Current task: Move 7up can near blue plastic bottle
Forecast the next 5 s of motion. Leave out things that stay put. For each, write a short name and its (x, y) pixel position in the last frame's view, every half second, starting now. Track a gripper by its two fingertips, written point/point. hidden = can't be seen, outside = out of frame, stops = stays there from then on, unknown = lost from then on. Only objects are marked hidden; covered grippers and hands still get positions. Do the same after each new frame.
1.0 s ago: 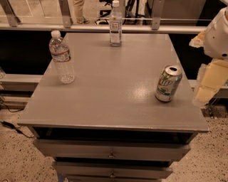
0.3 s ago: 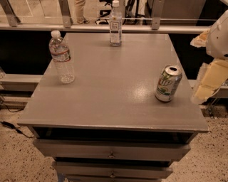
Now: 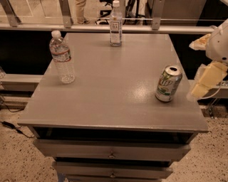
7up can: (169, 84) (169, 84) (168, 83) (167, 71) (167, 47) (171, 36) (158, 37) (142, 37) (135, 38) stops
robot gripper: (190, 98)/(190, 45) (178, 97)/(182, 53) (166, 89)/(170, 68) (164, 76)/(169, 60) (164, 52)/(170, 36) (167, 42)/(173, 26) (154, 42)/(160, 28) (138, 41)/(144, 29) (130, 42)/(137, 30) (130, 41)/(136, 30) (128, 42)/(135, 30)

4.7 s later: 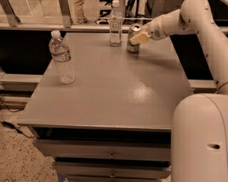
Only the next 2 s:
7up can: (135, 38) (132, 38) (130, 39) stops
robot gripper: (130, 41)/(136, 30) (127, 42)/(134, 30) (125, 44)/(132, 29) (130, 46)/(140, 26) (145, 43)/(157, 25)

